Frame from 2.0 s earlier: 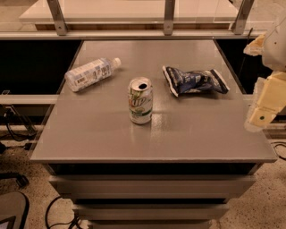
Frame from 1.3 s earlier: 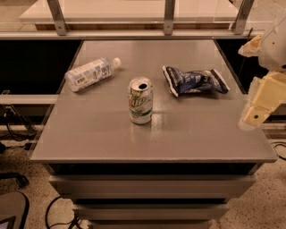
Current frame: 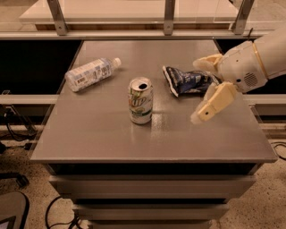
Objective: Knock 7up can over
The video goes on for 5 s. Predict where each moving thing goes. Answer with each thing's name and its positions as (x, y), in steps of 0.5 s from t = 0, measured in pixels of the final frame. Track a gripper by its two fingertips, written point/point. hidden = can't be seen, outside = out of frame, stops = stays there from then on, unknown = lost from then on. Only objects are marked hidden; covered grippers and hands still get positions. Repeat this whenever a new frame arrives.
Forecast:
robot gripper: (194, 120)/(194, 64) (183, 120)/(183, 65) (177, 120)/(177, 66) (168, 124)/(169, 72) (158, 124)/(160, 73) (151, 123)/(153, 72) (147, 124)/(149, 70) (145, 125)/(145, 69) (141, 127)/(140, 71) (133, 120)/(132, 80) (129, 111)/(128, 89)

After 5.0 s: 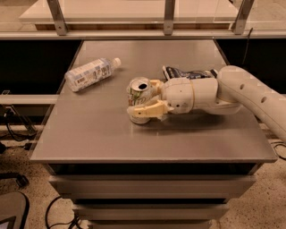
7up can: (140, 101) (143, 97) (147, 91) (146, 85) (141, 84) (135, 85) (128, 86) (124, 88) (122, 90) (120, 94) (120, 99)
robot gripper: (129, 111)/(128, 89) (133, 108)/(132, 87) (137, 104)/(135, 82) (139, 101)/(135, 79) (138, 101)/(132, 79) (131, 102)/(126, 80) (124, 103)/(120, 81) (120, 106)/(117, 83) (119, 108)/(117, 85) (119, 112)/(117, 88) (119, 117)/(118, 93)

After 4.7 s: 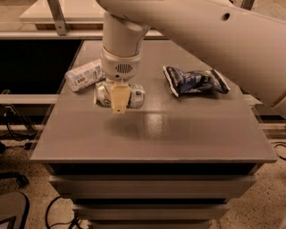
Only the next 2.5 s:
7up can: (119, 95) (120, 101) (122, 106) (122, 109) (121, 108) (119, 106)
robot gripper: (118, 113)/(118, 89) (119, 119)/(119, 94) (120, 124)/(120, 100) (121, 129)/(120, 101) (122, 133)/(120, 94) (123, 138)/(119, 87)

